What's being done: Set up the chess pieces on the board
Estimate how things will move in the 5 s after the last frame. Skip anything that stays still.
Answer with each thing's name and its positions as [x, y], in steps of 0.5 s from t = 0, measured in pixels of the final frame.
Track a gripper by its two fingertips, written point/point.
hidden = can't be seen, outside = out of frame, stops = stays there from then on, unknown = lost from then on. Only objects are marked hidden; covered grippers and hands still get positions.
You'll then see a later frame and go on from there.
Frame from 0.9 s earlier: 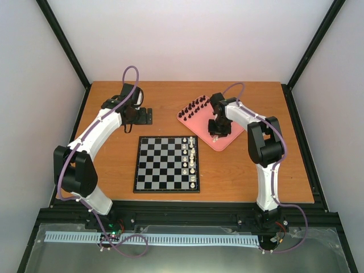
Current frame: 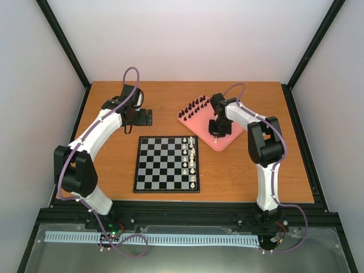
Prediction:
white chess pawn: [217, 137] hidden hidden hidden hidden hidden hidden hidden hidden [185, 178] [185, 178]
robot's right gripper: [216, 137]/[217, 137] [216, 131]/[216, 131] [184, 150]/[184, 150] [182, 174]/[182, 174] [182, 177]/[183, 177] [182, 177]/[182, 177] [184, 176]/[184, 176] [185, 177]/[185, 177] [183, 178]/[186, 177] [181, 177]/[186, 174] [186, 152]/[194, 149]

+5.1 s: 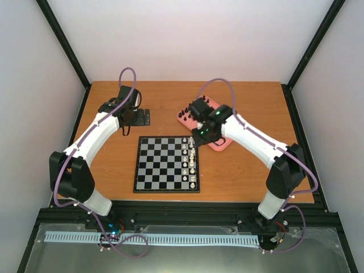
white chess pawn: hidden hidden hidden [216, 140] [217, 133] hidden hidden [211, 260] hidden hidden hidden
robot's left gripper: [128, 120]/[148, 119] [129, 120]/[149, 119] [130, 121]/[150, 120] [130, 121]/[150, 120] [130, 120]/[150, 119] [129, 117]/[149, 116] [127, 115]/[148, 114] [126, 115]/[146, 114] [126, 115]/[147, 114] [127, 112]/[148, 111] [128, 108]/[149, 107]
robot's right gripper: [197, 142]/[206, 139] [212, 142]/[221, 141] [214, 141]/[219, 141] [215, 139]/[215, 139] [217, 132]/[217, 132] [188, 154]/[188, 154] [180, 179]/[180, 179] [181, 177]/[183, 176] [189, 174]/[208, 161] [205, 152]/[225, 147] [218, 115]/[238, 114]

